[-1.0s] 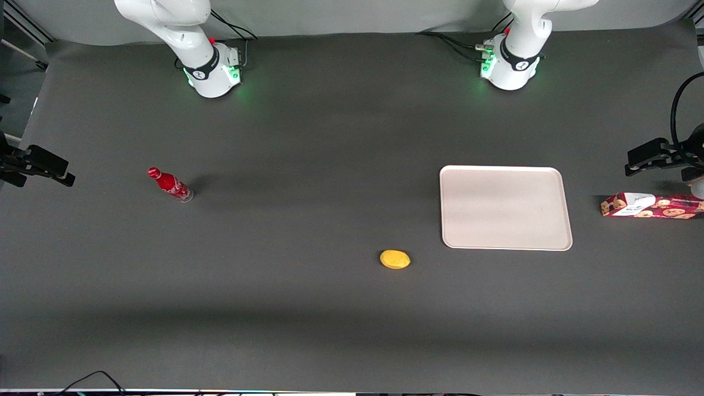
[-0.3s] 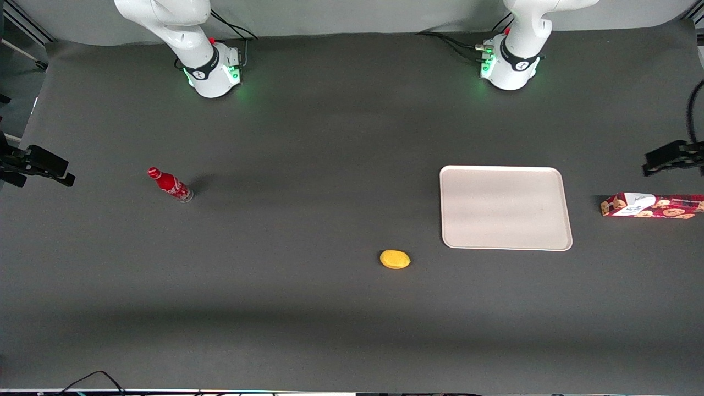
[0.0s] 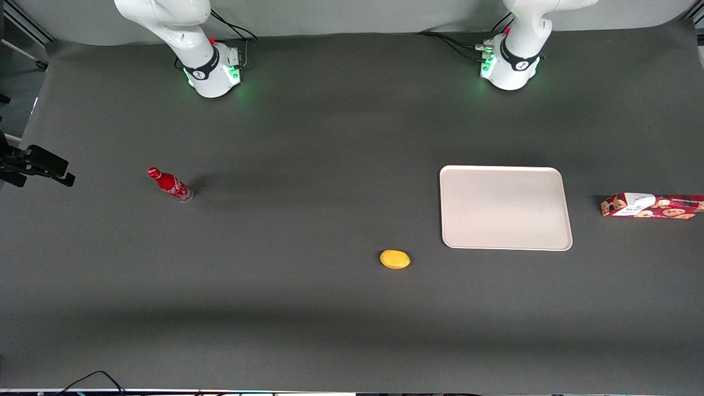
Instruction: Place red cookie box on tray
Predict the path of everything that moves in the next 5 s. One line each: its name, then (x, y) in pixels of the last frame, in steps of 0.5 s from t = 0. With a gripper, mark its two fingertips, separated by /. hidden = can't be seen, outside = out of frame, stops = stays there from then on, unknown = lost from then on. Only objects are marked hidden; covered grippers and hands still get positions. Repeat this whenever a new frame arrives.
red cookie box: (653, 206) (653, 206) (653, 206) (654, 206) (654, 206) (661, 211) (658, 215) (631, 204) (604, 194) (569, 201) (558, 206)
gripper: outside outside (681, 195)/(698, 171) (655, 203)/(667, 180) (646, 213)/(656, 192) (650, 211)/(652, 208) (687, 214)/(690, 211) (696, 182)/(702, 181) (600, 193)/(605, 193) (560, 201)/(564, 201) (551, 207)/(561, 208)

